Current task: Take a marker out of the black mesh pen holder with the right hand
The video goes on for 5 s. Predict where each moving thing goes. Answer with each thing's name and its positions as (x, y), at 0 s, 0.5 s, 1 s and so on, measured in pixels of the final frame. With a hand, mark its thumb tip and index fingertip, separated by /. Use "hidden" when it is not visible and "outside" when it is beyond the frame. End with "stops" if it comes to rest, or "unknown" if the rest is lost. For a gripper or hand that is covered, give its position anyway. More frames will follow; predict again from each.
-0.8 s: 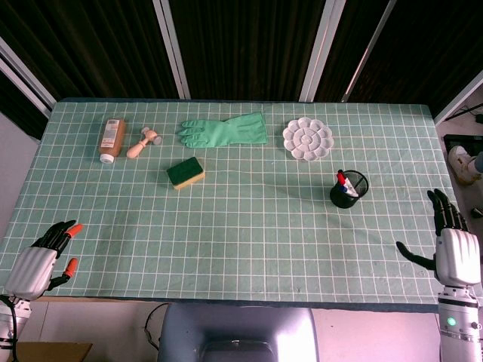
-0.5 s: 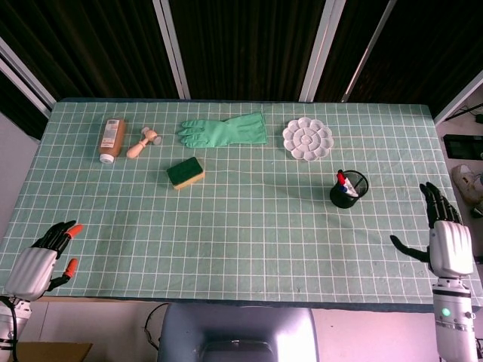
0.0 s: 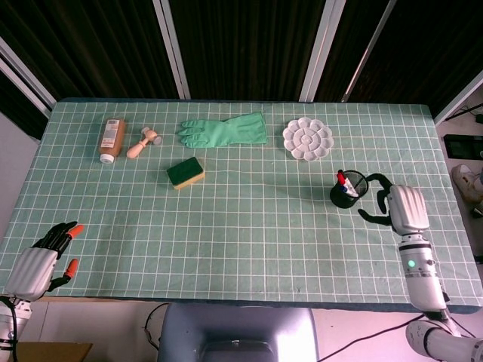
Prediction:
blue-capped marker: (349, 192) (349, 192) (349, 192) (349, 192) (350, 192) (352, 188) (349, 188) (334, 189) (323, 192) (311, 196) (308, 192)
right robot hand: (359, 210)/(367, 179) (351, 203)/(354, 177) (344, 197)/(343, 177) (342, 193)/(340, 182) (345, 194)/(343, 187) (350, 187)/(348, 180) (344, 187)/(342, 177) (324, 190)/(321, 181) (308, 194)/(305, 187) (308, 204)/(306, 170) (338, 217)/(345, 173)

